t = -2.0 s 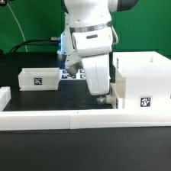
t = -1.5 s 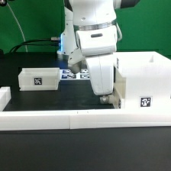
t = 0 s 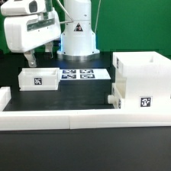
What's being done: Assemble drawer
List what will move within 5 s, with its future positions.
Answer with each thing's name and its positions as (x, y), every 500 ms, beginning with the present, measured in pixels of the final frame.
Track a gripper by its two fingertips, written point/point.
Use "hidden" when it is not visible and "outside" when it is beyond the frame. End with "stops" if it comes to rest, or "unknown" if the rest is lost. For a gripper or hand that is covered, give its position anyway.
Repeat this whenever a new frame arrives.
white drawer with knob: (39, 79) (39, 79) (39, 79) (39, 79) (39, 79) (39, 79) (39, 79) (38, 79) (36, 79) (44, 74) (57, 68)
gripper: (35, 65)/(46, 59) (26, 66)/(47, 62) (33, 67)/(58, 64) (35, 67)/(58, 66) (41, 72)/(63, 71) (46, 81)/(68, 79) (43, 81)/(65, 80) (52, 80)/(56, 80) (53, 80)/(55, 80) (60, 73)/(62, 73) (76, 67)/(77, 67)

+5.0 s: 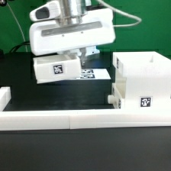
white drawer with knob: (57, 68) (67, 71) (70, 72) (76, 72) (81, 73) (88, 74) (90, 75) (88, 76) (88, 79) (91, 82) (93, 82)
gripper: (76, 67)/(77, 67) (85, 69)/(87, 69) (85, 70)/(87, 69) (85, 70)/(86, 70) (84, 71)/(85, 71) (82, 74)/(82, 74) (81, 75)/(81, 74) (79, 74)/(79, 73) (78, 75)/(78, 75) (81, 79)/(81, 78) (83, 78)/(83, 77)

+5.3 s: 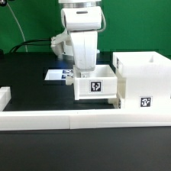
white drawer with knob: (94, 81) (103, 81) (103, 82) (110, 82) (115, 82) (115, 82) (113, 82) (113, 82) (113, 82) (123, 81) (138, 81)
gripper: (84, 79)/(84, 78) (91, 79)/(91, 79) (91, 80)/(91, 79) (97, 79)/(97, 79) (102, 80)/(102, 78) (104, 77)/(100, 70) (87, 66)/(84, 60) (75, 74)/(73, 67) (74, 88)/(72, 78) (88, 89)/(86, 78) (106, 89)/(104, 78)

